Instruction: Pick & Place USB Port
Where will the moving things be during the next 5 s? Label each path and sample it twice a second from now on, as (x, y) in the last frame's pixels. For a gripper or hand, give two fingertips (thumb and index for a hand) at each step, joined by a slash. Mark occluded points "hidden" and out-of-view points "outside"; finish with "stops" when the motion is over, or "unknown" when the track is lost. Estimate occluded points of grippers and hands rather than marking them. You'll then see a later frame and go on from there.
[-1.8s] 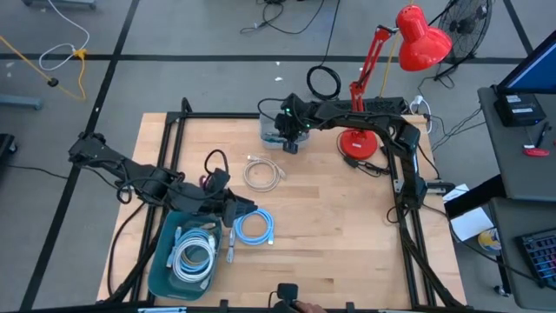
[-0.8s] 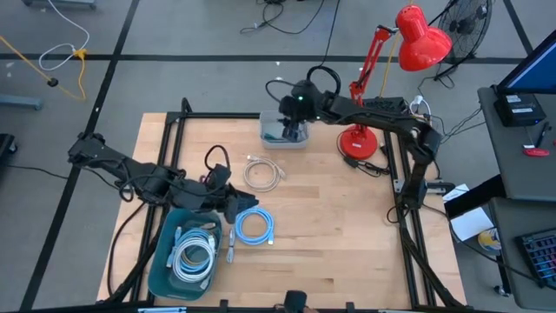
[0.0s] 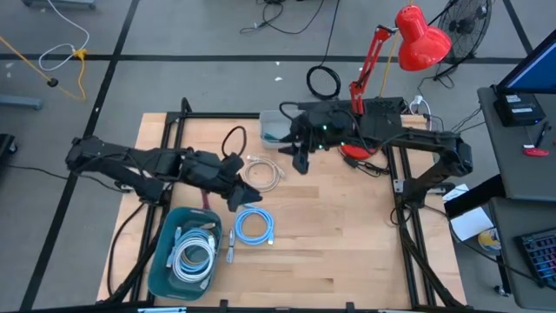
blue coiled cable: (254, 226) (254, 226) (254, 226) (254, 226) (254, 226) (254, 227) (255, 229) (267, 225) (264, 208) (232, 216) (208, 235)
robot's left gripper: (260, 193)/(263, 198) (243, 190)/(246, 197) (240, 192)/(241, 201) (249, 205)/(248, 214) (267, 207)/(265, 216) (262, 208)/(259, 216) (262, 213)/(260, 221) (263, 212)/(264, 214) (265, 186)/(267, 188) (214, 203)/(216, 204) (187, 228)/(189, 228)
robot's right gripper: (278, 150)/(280, 142) (278, 189)/(278, 182) (280, 211)/(281, 204) (302, 224)/(304, 217) (337, 220)/(340, 215) (350, 228)/(352, 222) (347, 227)/(349, 221) (346, 227)/(348, 222) (344, 226)/(346, 221) stops

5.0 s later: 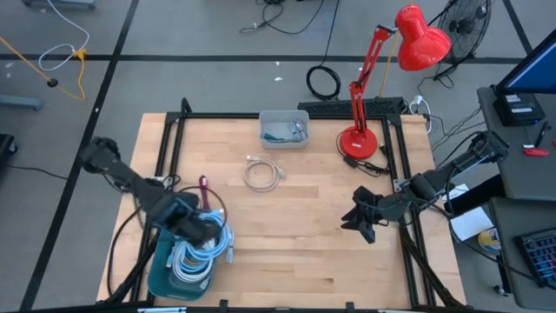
blue coiled cable: (208, 235) (193, 243) stops
maroon bundled cable: (204, 192) (204, 192) (204, 192) (204, 192) (204, 192) (204, 192) (204, 192) (204, 192) (204, 192) (207, 190) (224, 180)
robot's left gripper: (187, 228)/(189, 228) (173, 237)/(176, 237) (176, 234)/(179, 234) (174, 231)/(181, 232) (182, 195)/(188, 196) (185, 176)/(193, 177) (190, 173)/(199, 175) (193, 190)/(203, 191) (196, 194)/(206, 194) (197, 196)/(207, 197) (201, 198)/(210, 197)

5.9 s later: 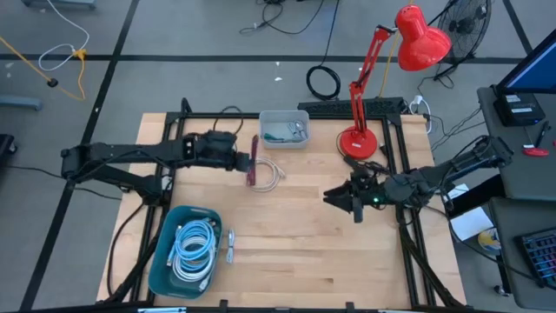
maroon bundled cable: (253, 161) (260, 168) (267, 176) (271, 182) (275, 186) (275, 188) (274, 178) (278, 143) (283, 116) (281, 117) (284, 121)
robot's left gripper: (253, 163)/(253, 163) (264, 169)/(265, 170) (267, 179)/(267, 180) (276, 189)/(276, 189) (276, 188)/(276, 188) (275, 191)/(275, 191) (268, 212)/(266, 214) (262, 219)/(259, 224) (260, 212)/(257, 217) (260, 210)/(258, 214) (258, 215)/(257, 220)
robot's right gripper: (324, 199)/(324, 194) (298, 182)/(299, 176) (287, 178)/(286, 173) (274, 184)/(273, 176) (272, 185)/(272, 179) (272, 182)/(272, 181) (272, 170)/(272, 169) (272, 140)/(272, 139) (289, 103)/(290, 102) (281, 110)/(282, 109) (281, 121)/(282, 119)

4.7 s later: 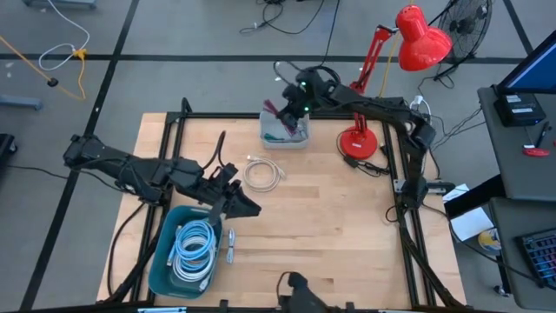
maroon bundled cable: (281, 117) (286, 123) (284, 130) stops
human hand: outside (312, 305)/(307, 296) (304, 307)/(301, 299) (302, 304)/(304, 295) (300, 301)/(306, 290) outside outside outside outside outside outside
robot's left gripper: (260, 210)/(259, 214) (258, 216)/(256, 221) (258, 215)/(257, 219) (258, 215)/(257, 219) (256, 218)/(255, 222) (257, 215)/(256, 220) (257, 207)/(257, 212) (250, 185)/(251, 192) (253, 191)/(253, 198) (260, 187)/(258, 194) (253, 187)/(251, 194)
robot's right gripper: (277, 115)/(278, 114) (283, 122)/(283, 121) (281, 128)/(281, 127) (284, 126)/(284, 124) (286, 131)/(287, 124) (279, 120)/(282, 112) (294, 161)/(296, 151) (310, 197)/(312, 186) (324, 214)/(327, 203) (324, 230)/(328, 220) (322, 233)/(326, 222)

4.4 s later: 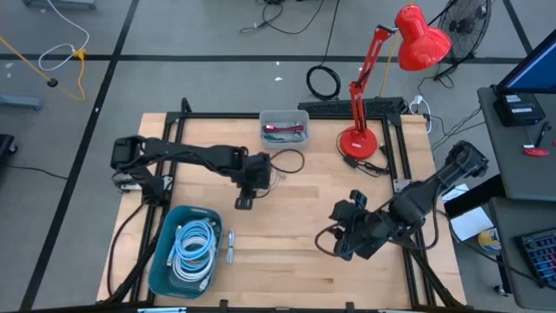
beige coiled cable: (262, 174) hidden hidden hidden hidden hidden (244, 187) (214, 225) (196, 249) (189, 259) (187, 266)
robot's left gripper: (256, 190)/(255, 197) (254, 187)/(252, 194) (259, 185)/(257, 192) (253, 188)/(251, 195) (256, 192)/(256, 193) (253, 188)/(253, 189) (247, 197)/(247, 197) (222, 231)/(222, 231) (203, 260)/(204, 260) (195, 271)/(195, 271) (193, 269)/(194, 269)
robot's right gripper: (326, 228)/(330, 218) (323, 233)/(326, 223) (322, 232)/(325, 222) (319, 232)/(323, 221) (317, 233)/(321, 222) (317, 232)/(321, 222) (316, 217)/(320, 206) (322, 199)/(326, 188) (320, 192)/(324, 181) stops

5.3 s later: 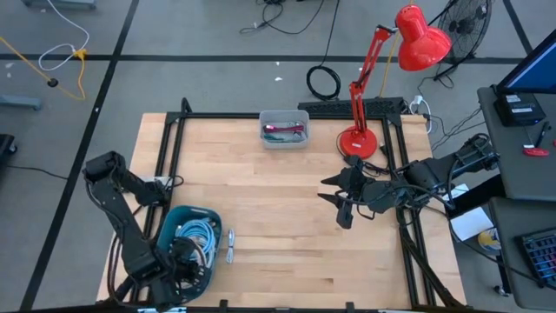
robot's left gripper: (196, 268)/(198, 269) (198, 264)/(202, 265) (228, 231)/(229, 234) (233, 246)/(234, 250) (237, 261)/(240, 265) (230, 250)/(230, 260) (217, 244)/(215, 251) (226, 253)/(226, 253) (229, 253)/(229, 253) (224, 256)/(224, 256) (229, 256)/(229, 256)
robot's right gripper: (318, 193)/(321, 182) (318, 193)/(321, 182) (307, 193)/(310, 182) (296, 197)/(299, 187) (301, 201)/(304, 191) (303, 204)/(305, 193) stops

